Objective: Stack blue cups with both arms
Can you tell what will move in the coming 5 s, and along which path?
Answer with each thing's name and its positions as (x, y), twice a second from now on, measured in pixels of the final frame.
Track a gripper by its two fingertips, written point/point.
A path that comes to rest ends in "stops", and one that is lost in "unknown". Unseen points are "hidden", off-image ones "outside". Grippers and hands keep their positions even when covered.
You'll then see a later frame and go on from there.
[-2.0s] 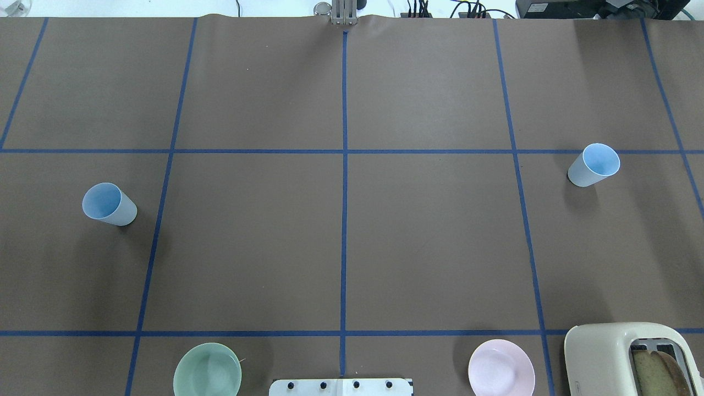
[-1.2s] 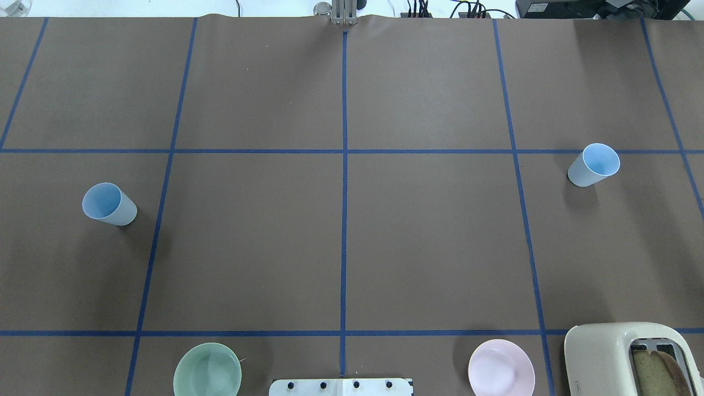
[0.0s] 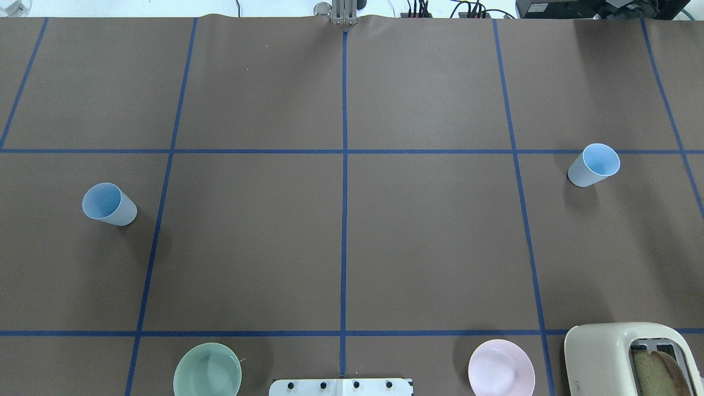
light blue cup: (110, 205) (110, 205) (110, 205) (110, 204) (118, 198) (144, 178) (222, 160) (304, 177) (334, 198) (342, 212) (344, 219)
robot's left gripper: outside outside/(29, 121) (53, 169)/(89, 176) (74, 188)/(108, 195) (98, 191)/(101, 192) (116, 177)/(117, 178) (204, 152)/(206, 152) (295, 169)/(296, 169) (318, 194)/(319, 194) (326, 208)/(327, 208) (330, 213)/(332, 213)

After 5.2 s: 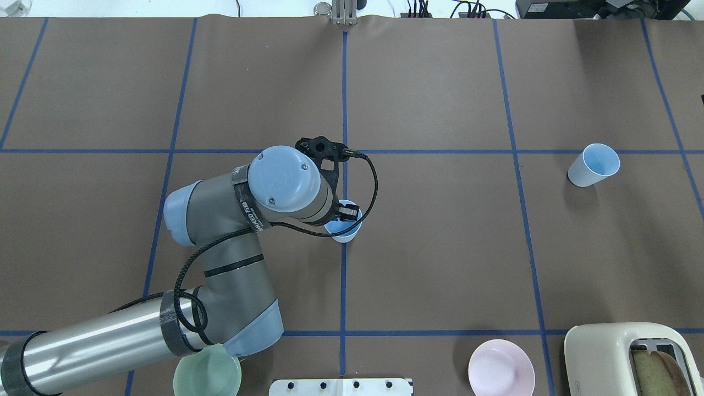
light blue cup: (594, 165) (594, 165) (594, 165) (594, 165) (594, 165) (594, 165) (594, 165) (594, 165) (590, 161) (566, 141) (498, 113)
robot's left gripper: (328, 213)/(335, 215) (321, 201)/(347, 206) (232, 148)/(277, 159) (67, 85)/(114, 101) outside outside outside outside outside outside outside
robot's right gripper: outside outside (690, 102)/outside (642, 114)/(683, 108) (630, 122)/(670, 115) (631, 138)/(669, 128) (603, 148)/(637, 137) (600, 155)/(626, 146) (606, 154)/(607, 154) (590, 136)/(591, 136) (524, 106)/(525, 106)

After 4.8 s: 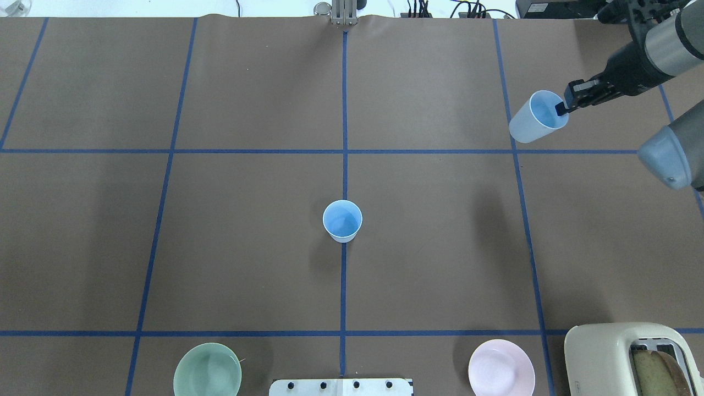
light blue cup: (539, 117) (431, 118) (350, 162) (345, 196) (342, 211) (341, 218) (343, 225) (341, 219) stops
robot's right gripper: (557, 112)/(558, 112) (444, 113)/(445, 113) (368, 164)/(369, 165) (364, 197)/(366, 197) (363, 209)/(364, 209) (361, 216)/(362, 216) (362, 223)/(363, 223) (352, 215)/(370, 216) (370, 157)/(417, 159) (491, 89)/(538, 86) (649, 97)/(694, 88)

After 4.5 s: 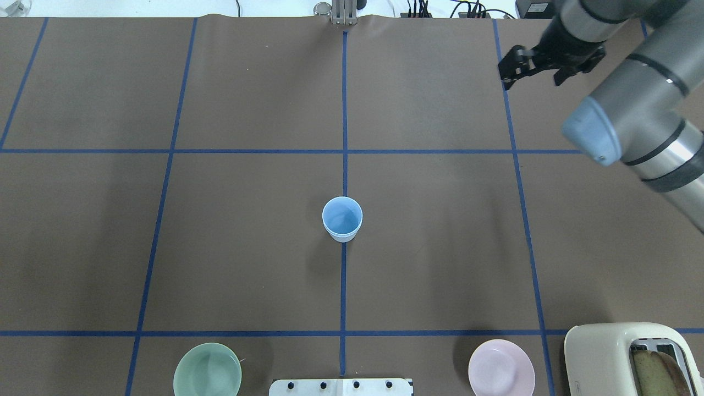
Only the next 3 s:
robot's right gripper: (507, 87)/(553, 82) (662, 102)/outside outside outside outside stops

